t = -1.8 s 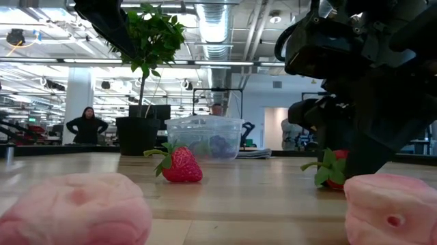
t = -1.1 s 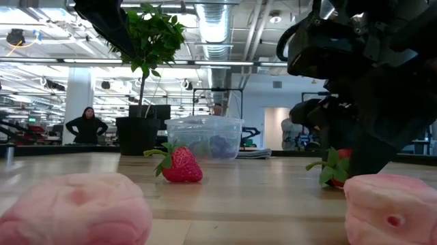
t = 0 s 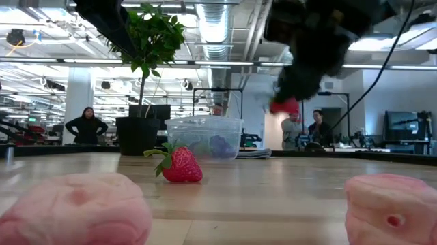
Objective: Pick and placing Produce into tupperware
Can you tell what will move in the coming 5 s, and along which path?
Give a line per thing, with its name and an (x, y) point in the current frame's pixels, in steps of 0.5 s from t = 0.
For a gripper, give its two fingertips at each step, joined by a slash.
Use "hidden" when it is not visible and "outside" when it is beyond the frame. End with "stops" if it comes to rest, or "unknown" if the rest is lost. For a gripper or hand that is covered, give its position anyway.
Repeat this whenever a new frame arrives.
red strawberry: (283, 104) (264, 39) (262, 30) (248, 40) (227, 64) (206, 87) (202, 93) (204, 98) (206, 103) (205, 104) (202, 122)
robot's left gripper: (137, 57)/(133, 52) (139, 56)/(136, 53) (141, 55)/(139, 52) (142, 54)/(141, 52) (144, 53)/(145, 50) (147, 49)/(150, 47) (146, 46)/(150, 44) stops
robot's right gripper: (279, 103)/(275, 113) (257, 35)/(259, 46) (259, 19)/(262, 29) (247, 32)/(252, 39) (218, 57)/(223, 64) (195, 84)/(202, 91) (195, 91)/(202, 97) (199, 98)/(206, 104) stops

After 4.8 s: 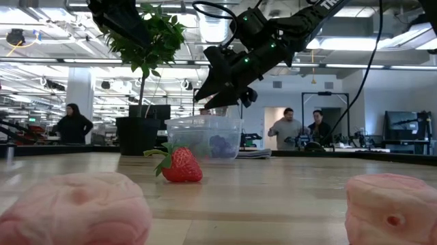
red strawberry: (205, 117) (199, 129) (193, 141) (188, 151) stops
robot's left gripper: (146, 46)/(150, 43) (145, 47)/(148, 45) (146, 47)/(148, 45) (155, 40)/(154, 36) (163, 32)/(162, 26) (176, 21)/(174, 10) (167, 87)/(154, 74) (184, 92)/(170, 80) (196, 121)/(181, 110) (193, 141)/(182, 137) (203, 165)/(189, 163)
robot's right gripper: (197, 98)/(207, 107) (200, 95)/(209, 103) (240, 77)/(242, 86) (277, 62)/(275, 73) (312, 56)/(307, 71) (311, 65)/(310, 82) (298, 48)/(297, 70) (298, 45)/(297, 68) (301, 45)/(297, 66) (305, 48)/(301, 69) (306, 51)/(302, 72)

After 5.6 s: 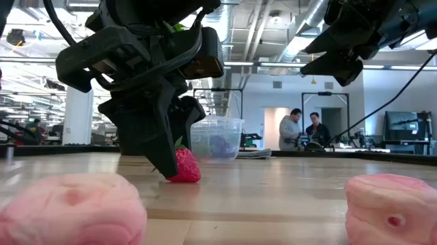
red strawberry: (179, 165) (182, 164) (208, 131) (228, 84) (216, 48) (202, 77) (203, 95) (205, 106) (209, 110) (205, 131) (201, 146)
robot's left gripper: (187, 176)/(171, 177) (187, 176)/(175, 176) (208, 159)/(202, 155) (242, 80)/(244, 70) (219, 54)/(223, 48) (202, 82)/(205, 81) (199, 98)/(202, 98) (202, 115)/(204, 115) (208, 112)/(210, 111) (207, 112)/(210, 111) (192, 89)/(187, 79)
robot's right gripper: (307, 52)/(303, 73) (307, 52)/(303, 73) (307, 52)/(303, 73) (308, 52)/(303, 73) (309, 52)/(303, 72) (308, 51)/(303, 72) (305, 48)/(301, 70) (295, 47)/(296, 69) (293, 47)/(296, 70) (293, 48)/(297, 70) (337, 49)/(333, 80)

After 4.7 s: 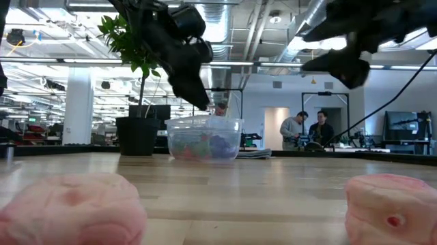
pink food chunk: (70, 218) (70, 218) (70, 218) (70, 218) (71, 218) (67, 218) (69, 218) (66, 218) (66, 218) (81, 217) (100, 216)
robot's left gripper: (206, 110)/(208, 105) (185, 68)/(174, 53) (153, 72)/(136, 58) (115, 71)/(86, 40) (120, 35)/outside (131, 93)/outside (148, 155)/(22, 134) (153, 162)/outside (174, 159)/(49, 139) (174, 179)/(9, 176) (170, 214)/outside
robot's right gripper: (303, 42)/(302, 69) (347, 42)/(342, 77) (426, 53)/(400, 103) (374, 59)/(359, 99) (365, 46)/(349, 78) (375, 26)/(357, 57) (376, 27)/(358, 56) (378, 33)/(359, 60) (378, 34)/(359, 60) (380, 41)/(361, 65) (381, 43)/(362, 67)

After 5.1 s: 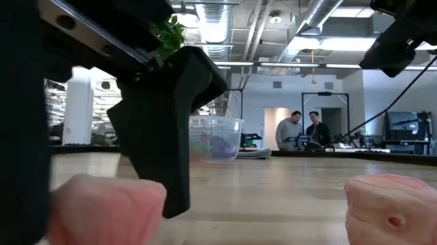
pink food chunk: (104, 216) (94, 217) (109, 212) (139, 185) (216, 97) (217, 100) (217, 103) (215, 113) (216, 115) (217, 119) (212, 127)
robot's left gripper: (173, 213)/outside (162, 216)/outside outside (172, 216)/(142, 226) (226, 106)/(225, 103) (224, 91)/(225, 93) (213, 107)/(212, 111) (209, 116)/(208, 118) (211, 115)/(210, 118) (214, 116)/(213, 118) (211, 113)/(209, 118)
robot's right gripper: (381, 43)/(362, 67) (381, 43)/(362, 67) (381, 43)/(362, 67) (381, 43)/(362, 67) (379, 37)/(360, 63) (373, 34)/(358, 61) (348, 36)/(344, 62) (329, 50)/(331, 78) (318, 62)/(323, 88) stops

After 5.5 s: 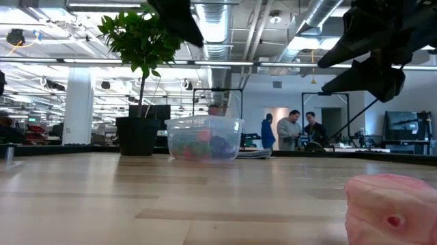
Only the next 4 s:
robot's left gripper: (202, 50)/(202, 46) (174, 33)/(172, 23) (145, 48)/(143, 34) (125, 59)/(119, 42) (112, 66)/(103, 48) (104, 72)/(96, 53) (101, 78)/(94, 58) (93, 84)/(83, 64) (87, 88)/(75, 67)
robot's right gripper: (319, 66)/(324, 91) (311, 70)/(317, 92) (306, 75)/(313, 96) (313, 72)/(317, 96) (314, 67)/(317, 93) (384, 39)/(364, 83) (407, 58)/(354, 106) (401, 107)/(325, 137) outside/(339, 163)

